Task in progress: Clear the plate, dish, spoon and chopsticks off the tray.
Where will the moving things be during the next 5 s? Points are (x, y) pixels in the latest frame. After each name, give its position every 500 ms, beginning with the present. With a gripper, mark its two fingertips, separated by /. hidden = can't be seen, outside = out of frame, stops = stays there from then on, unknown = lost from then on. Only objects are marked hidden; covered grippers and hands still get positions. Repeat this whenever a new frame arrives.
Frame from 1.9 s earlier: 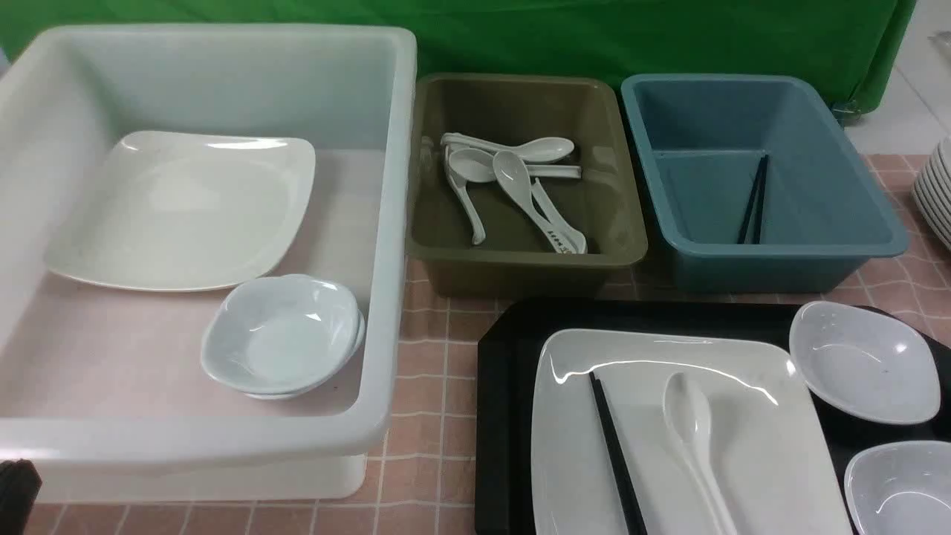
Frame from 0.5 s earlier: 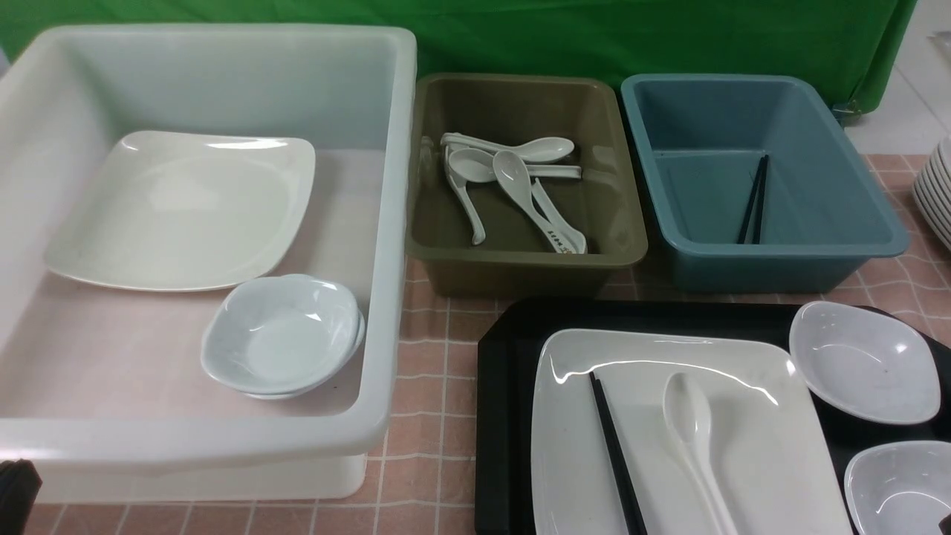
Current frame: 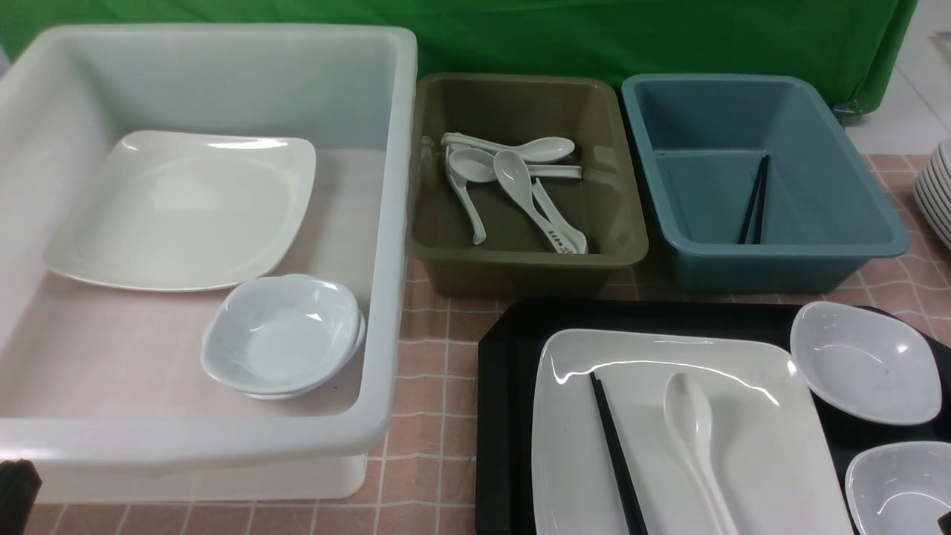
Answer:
white soup spoon: (698, 449) (698, 449) (698, 449) (698, 449) (700, 437) (647, 292) (566, 123) (569, 200) (574, 213) stops
robot's right gripper: outside outside (774, 501)/(810, 498) (684, 481)/(744, 459) (705, 505)/(724, 497) (661, 333)/(682, 326) (532, 135)/(553, 133) (619, 167)/(646, 159) (682, 440)/(703, 431) outside/(691, 521) (632, 524)/(687, 506)

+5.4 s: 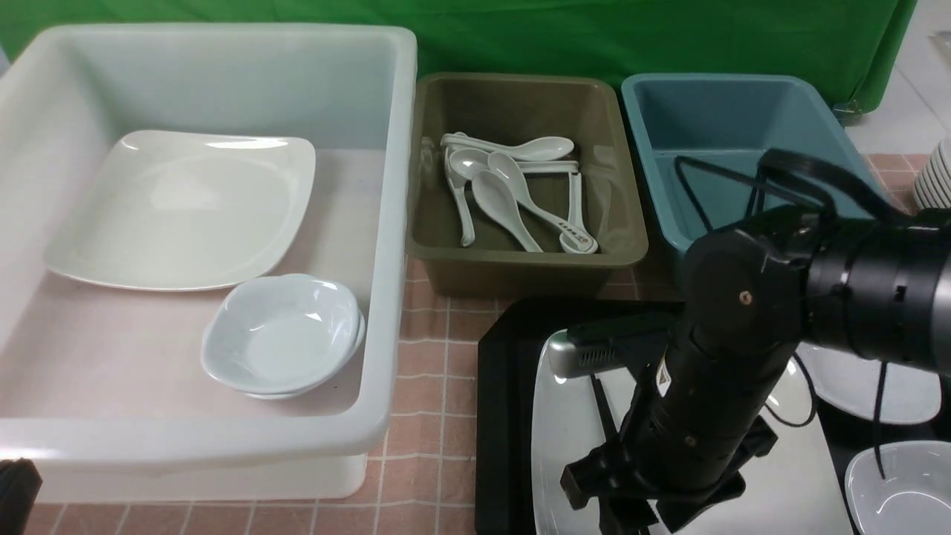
pair of black chopsticks: (618, 461) (665, 421) (712, 381) (767, 246) (773, 125) (721, 194) stops
small white dish: (909, 498) (909, 498) (909, 498) (909, 498) (909, 498) (909, 498) (909, 498) (909, 498) hidden hidden (770, 213)
robot's right gripper: (608, 530)/(664, 512) outside outside (755, 153)/(776, 153) (760, 137)/(785, 141) (848, 169)/(856, 170) (924, 516)/(939, 515) outside outside outside (873, 384)/(885, 378)

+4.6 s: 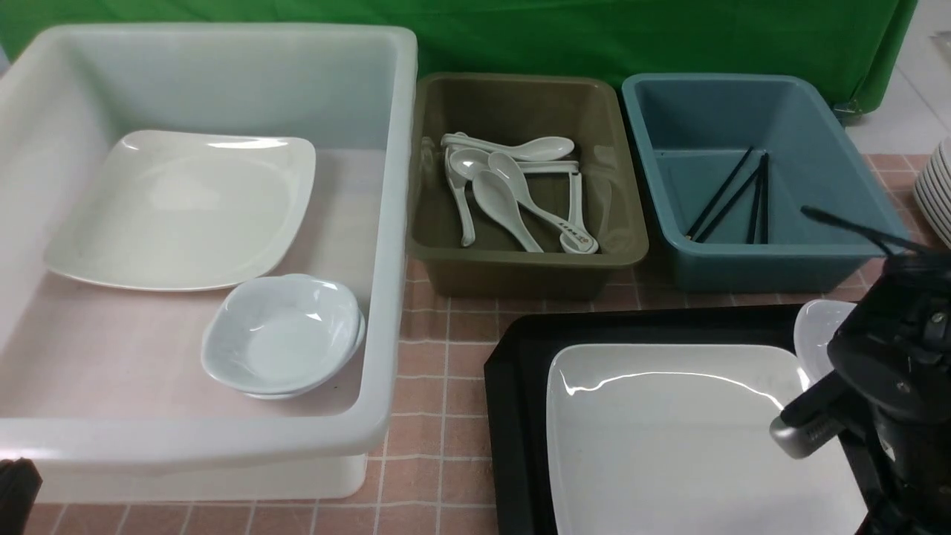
small white dish: hidden (770, 213) (344, 204) (264, 278) (271, 312) (272, 322) stops
robot's right gripper: outside (839, 309)/(851, 304) (321, 220)/(328, 210) (299, 314)/(300, 303) (291, 347)/(300, 300) (316, 259)/(332, 205) (829, 143)/(833, 140) (873, 433)/(910, 405) (865, 447)/(908, 403) (884, 473)/(926, 433) outside

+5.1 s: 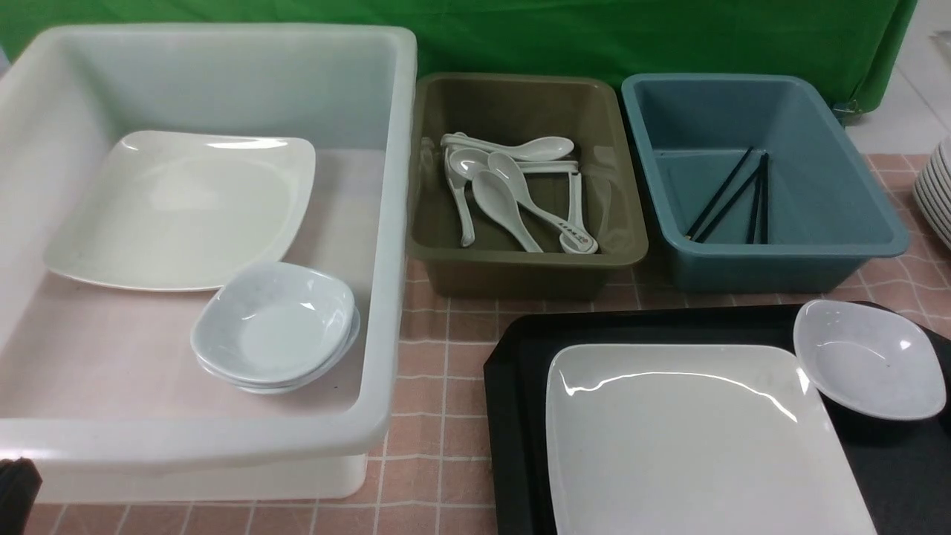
small white dish: (869, 360) (869, 360) (869, 360) (869, 360) (881, 359) (796, 310) (544, 189) (369, 155) (310, 253) (270, 318) (270, 318)
robot's right gripper: outside outside (887, 430)/(922, 375) (861, 424)/(889, 369) (865, 420)/(874, 399) (879, 392)/(882, 385) (786, 218)/(794, 211) (264, 241)/(270, 233) (285, 317)/(292, 299) (268, 356)/(288, 306) outside

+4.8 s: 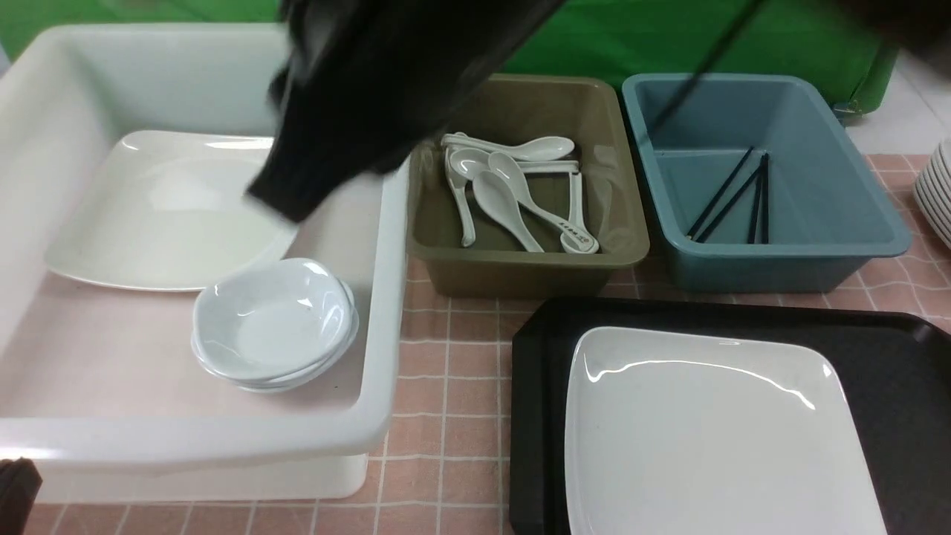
white square plate: (716, 444) (716, 444) (716, 444) (716, 444) (716, 444) (716, 444) (725, 443) (738, 441) (751, 440) (758, 434) (704, 347)
robot's left gripper: (19, 473)/(24, 473) (14, 472)/(18, 473) outside (61, 325)/(63, 323) (432, 420)/(435, 420) (558, 458)/(609, 470) (570, 478)/(633, 489) (585, 469)/(646, 473) (619, 474)/(625, 473) (629, 435)/(632, 435) (592, 334)/(596, 334)
robot's right gripper: (304, 138)/(310, 130) (934, 173)/(939, 169) (919, 521)/(923, 520) (865, 502)/(868, 503) (864, 502)/(867, 502) (864, 501)/(867, 502) (863, 502)/(868, 503) (862, 501)/(869, 503) (861, 501)/(868, 503) (875, 459)/(882, 460) outside

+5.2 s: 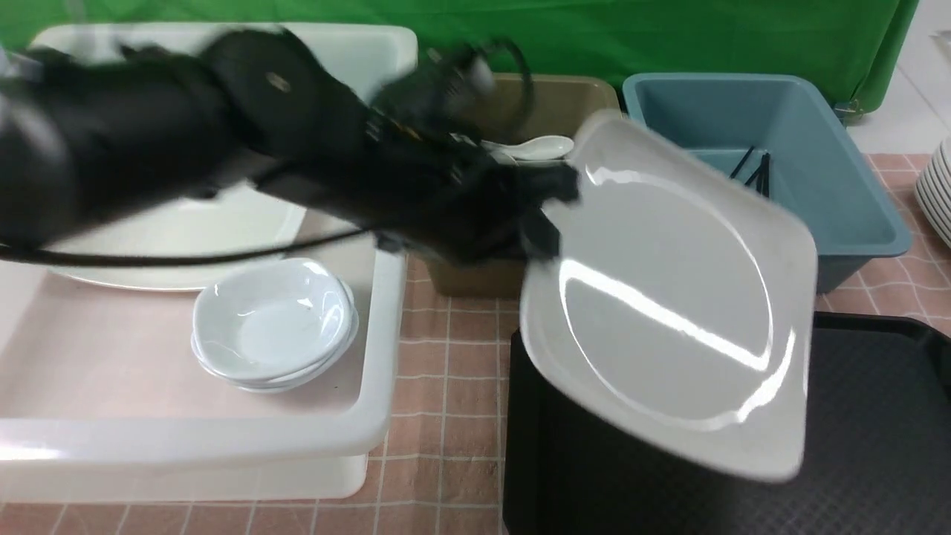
white square plate: (672, 294) (464, 134) (321, 106) (178, 79) (104, 94) (134, 172) (143, 165) (166, 160) (152, 171) (176, 194) (192, 215)
robot's left gripper: (542, 237)/(545, 236) (317, 92)/(320, 90) (195, 60)/(198, 58) outside outside outside/(1, 173) (21, 162)/(24, 160) (49, 153)/(51, 152) (32, 143)/(34, 143) (37, 172)/(58, 165) outside/(30, 116)
robot's right gripper: outside outside (930, 363)/(940, 363) (906, 369)/(909, 369) (826, 397)/(829, 396) (822, 403)/(824, 402) stops

